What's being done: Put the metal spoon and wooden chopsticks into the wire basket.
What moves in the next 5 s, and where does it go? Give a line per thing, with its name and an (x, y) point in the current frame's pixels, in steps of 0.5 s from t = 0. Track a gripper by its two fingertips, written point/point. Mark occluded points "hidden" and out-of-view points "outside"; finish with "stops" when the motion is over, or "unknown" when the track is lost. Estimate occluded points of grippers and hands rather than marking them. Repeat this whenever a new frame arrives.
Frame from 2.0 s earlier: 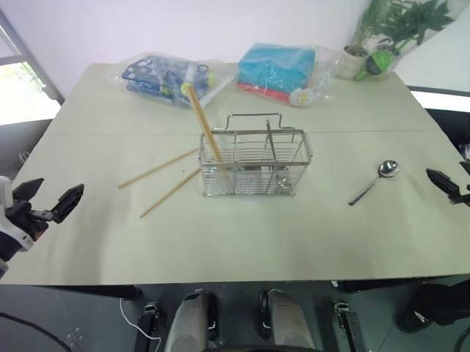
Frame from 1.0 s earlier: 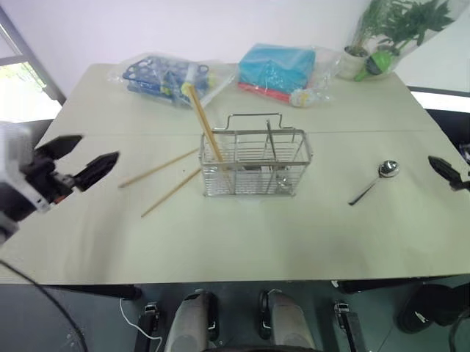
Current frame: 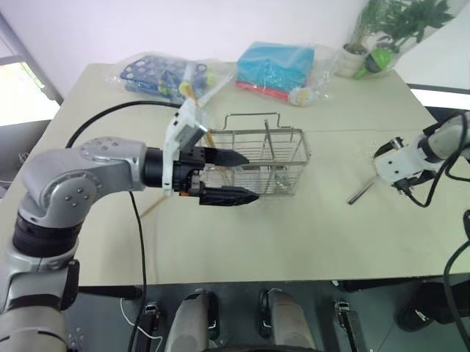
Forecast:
metal spoon: (375, 181) (372, 181) (369, 181) (358, 144) (342, 84) (309, 97) (275, 154) (275, 154) (285, 154) (283, 154) (281, 154)
left gripper: (250, 161)/(260, 197) (254, 158)/(263, 195) (253, 153)/(264, 190) (249, 144)/(259, 181) (240, 132)/(252, 166) (237, 125)/(249, 159) (237, 122)/(250, 156) (132, 113)/(152, 139) (144, 142)/(159, 161) (158, 153)/(170, 175) (159, 161)/(163, 164)
right gripper: (374, 156)/(391, 183) (366, 167)/(380, 184) (366, 176)/(372, 182) (357, 142)/(360, 144) (340, 84)/(344, 81) (309, 91)/(316, 83) (285, 121)/(298, 104) (359, 88)/(361, 61) (324, 164)/(322, 134) (338, 161)/(338, 131) (342, 169)/(342, 139)

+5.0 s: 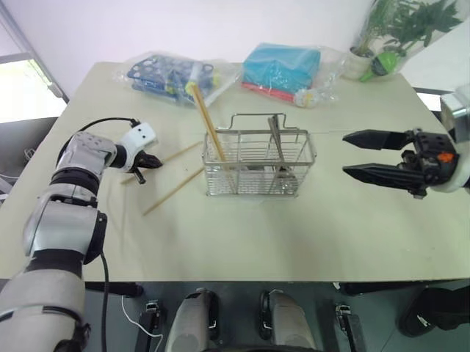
wooden chopstick: (162, 163) (117, 16) (204, 47) (239, 91) (234, 120) (229, 125) (232, 126) (231, 126) (231, 126) (231, 126) (235, 126)
wooden chopstick: (175, 191) (179, 188) (179, 188) (179, 188) (178, 189) (175, 190) (179, 188) (177, 188) (176, 186) (170, 180) (118, 114)
left gripper: (159, 161)/(163, 164) (105, 0)/(110, 0) (201, 37)/(205, 38) (236, 80)/(250, 84) (211, 64)/(243, 74) (162, 14)/(203, 36) (156, 132)/(176, 158) (183, 172)/(194, 191) (189, 173)/(195, 183) (183, 169)/(187, 172) (117, 101)/(119, 104)
right gripper: (342, 169)/(342, 139) (342, 156)/(344, 129) (342, 149)/(347, 123) (347, 140)/(354, 116) (349, 135)/(357, 111) (347, 134)/(356, 111) (344, 137)/(351, 115) (339, 145)/(346, 122) (342, 155)/(348, 129) (342, 155)/(348, 128) (340, 147)/(345, 119)

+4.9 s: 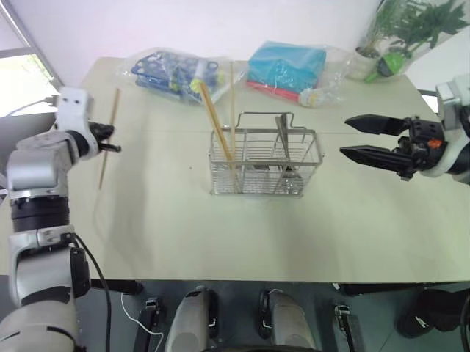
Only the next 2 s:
wooden chopstick: (109, 139) (151, 18) (237, 65) (229, 98) (217, 125)
left gripper: (112, 127)/(114, 131) (134, 0)/(140, 0) (239, 48)/(242, 51) (195, 29)/(218, 39) (145, 32)/(178, 65)
right gripper: (339, 150)/(344, 122) (343, 136)/(349, 110) (347, 137)/(353, 111) (347, 138)/(355, 113) (347, 139)/(355, 115)

